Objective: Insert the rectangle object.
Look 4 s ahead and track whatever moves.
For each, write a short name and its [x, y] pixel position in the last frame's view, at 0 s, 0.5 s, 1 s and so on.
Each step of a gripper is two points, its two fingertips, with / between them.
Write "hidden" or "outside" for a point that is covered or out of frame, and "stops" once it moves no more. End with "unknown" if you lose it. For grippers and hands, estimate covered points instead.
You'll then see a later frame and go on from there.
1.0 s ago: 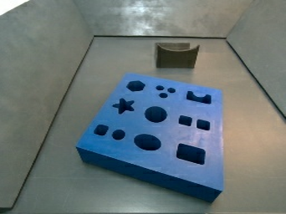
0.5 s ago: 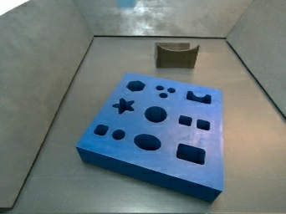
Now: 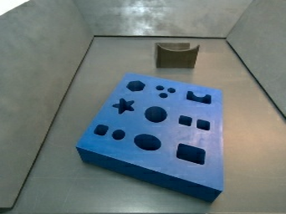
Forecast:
light blue rectangular block: hidden hidden [164, 21] [172, 34] [177, 54] [178, 93] [186, 127] hidden hidden
gripper: outside outside outside [198, 22]/[174, 15] [193, 55]/[176, 44] [188, 100]/[179, 83] [189, 141]/[188, 120] [200, 146]/[203, 125] [203, 144]/[206, 123]

